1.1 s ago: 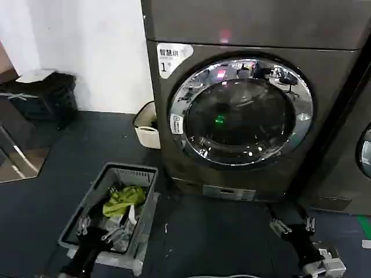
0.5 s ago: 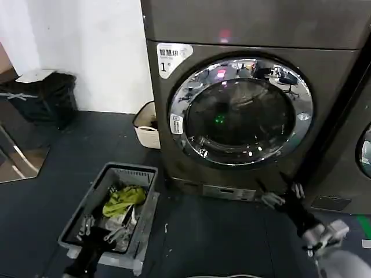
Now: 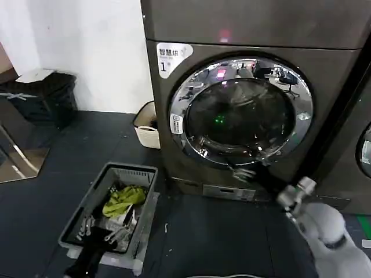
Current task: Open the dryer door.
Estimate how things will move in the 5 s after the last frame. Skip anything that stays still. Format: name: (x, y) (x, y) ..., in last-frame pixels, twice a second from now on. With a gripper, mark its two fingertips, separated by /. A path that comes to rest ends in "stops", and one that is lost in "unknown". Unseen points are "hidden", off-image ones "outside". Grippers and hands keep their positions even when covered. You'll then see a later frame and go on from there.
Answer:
round glass dryer door: (241, 112) (241, 112) (241, 112) (241, 112) (241, 115) (241, 122) (249, 140) (254, 149) (274, 167) (304, 176) (337, 182)
left gripper: (100, 202)/(132, 205) (103, 204)/(134, 208) (106, 207)/(137, 211) (108, 207)/(138, 211) (109, 200)/(137, 204) (109, 186)/(135, 190) (135, 168)/(152, 176) (179, 164)/(194, 178) (216, 171)/(231, 191) (255, 171)/(272, 194) (295, 170)/(314, 195)
right gripper: (221, 157)/(245, 148) (195, 147)/(218, 132) (179, 137)/(198, 121) (170, 135)/(187, 120) (169, 146)/(184, 127) (176, 170)/(188, 146) (215, 206)/(220, 174) (285, 208)/(307, 188) outside outside outside

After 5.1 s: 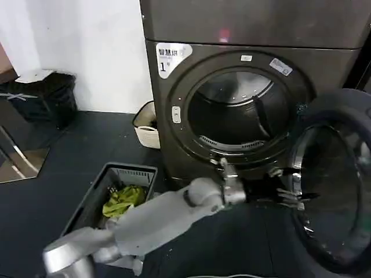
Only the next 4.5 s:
round glass dryer door: (341, 183) (354, 181) (361, 172) (362, 166) stops
left gripper: (300, 170)/(319, 195) (321, 162)/(342, 187) (323, 147)/(348, 168) (275, 137)/(300, 156) (200, 153)/(219, 173) (143, 176)/(154, 201) (102, 193)/(107, 220) (80, 199)/(83, 225) (76, 199)/(78, 225) (76, 200)/(77, 225)

